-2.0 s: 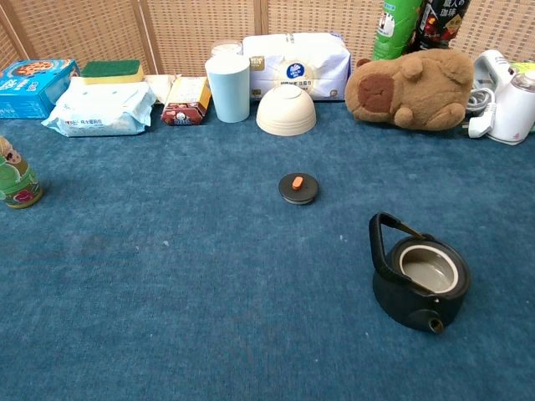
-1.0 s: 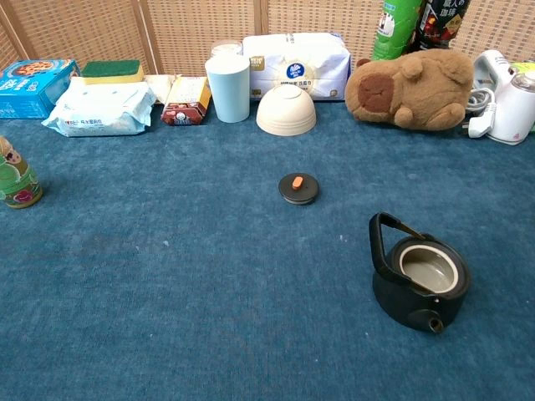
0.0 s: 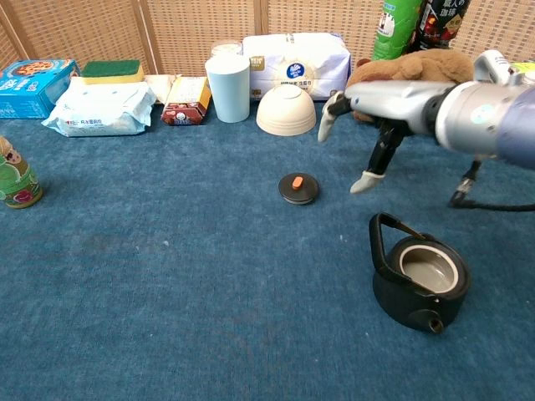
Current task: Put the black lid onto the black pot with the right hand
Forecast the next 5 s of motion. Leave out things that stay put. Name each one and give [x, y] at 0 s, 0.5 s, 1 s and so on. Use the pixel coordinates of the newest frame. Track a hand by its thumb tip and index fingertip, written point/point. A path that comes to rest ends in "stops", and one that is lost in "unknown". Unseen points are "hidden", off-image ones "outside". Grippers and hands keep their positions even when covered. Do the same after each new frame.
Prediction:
black lid with orange knob: [298, 188] [298, 188] [298, 188] [298, 188] [298, 188] [298, 188] [299, 189] [299, 191] [293, 169] [333, 126] [439, 100]
right robot hand: [352, 191]/[321, 140] [316, 205]/[292, 158] [314, 205]/[293, 161] [313, 208]/[293, 165] [311, 198]/[289, 155] [314, 203]/[293, 162] [310, 210]/[290, 170] [307, 210]/[292, 177] [302, 189]/[286, 154] [342, 147]/[322, 110] [452, 122]/[419, 82]

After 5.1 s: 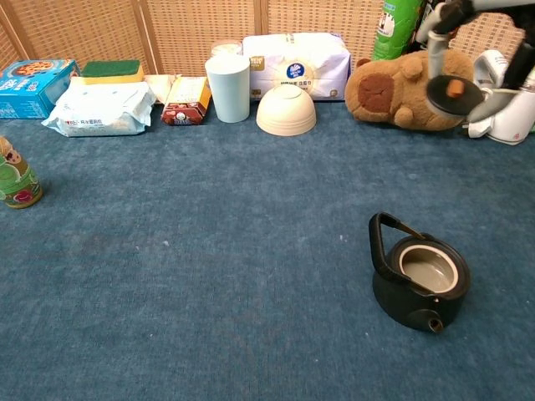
black lid with orange knob: [455, 97] [511, 160] [471, 227] [439, 255] [437, 258] [438, 258] [434, 262] stops
right robot hand: [469, 119]/[434, 79] [531, 185]/[484, 141] [497, 254]/[442, 206] [464, 282]/[413, 235] [460, 285]/[410, 237] [466, 282]/[415, 236] [475, 274]/[415, 224] [491, 254]/[412, 185] [467, 250]/[391, 178] [455, 252]/[386, 183] [454, 253]/[386, 184]

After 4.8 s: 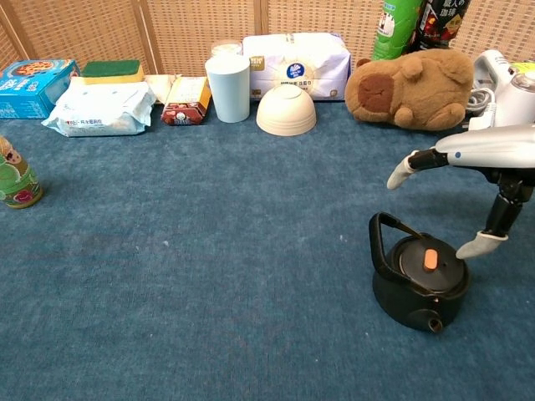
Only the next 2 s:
right robot hand: [458, 256]/[390, 187] [448, 247]/[383, 179] [451, 239]/[386, 171] [485, 189]/[420, 115] outside

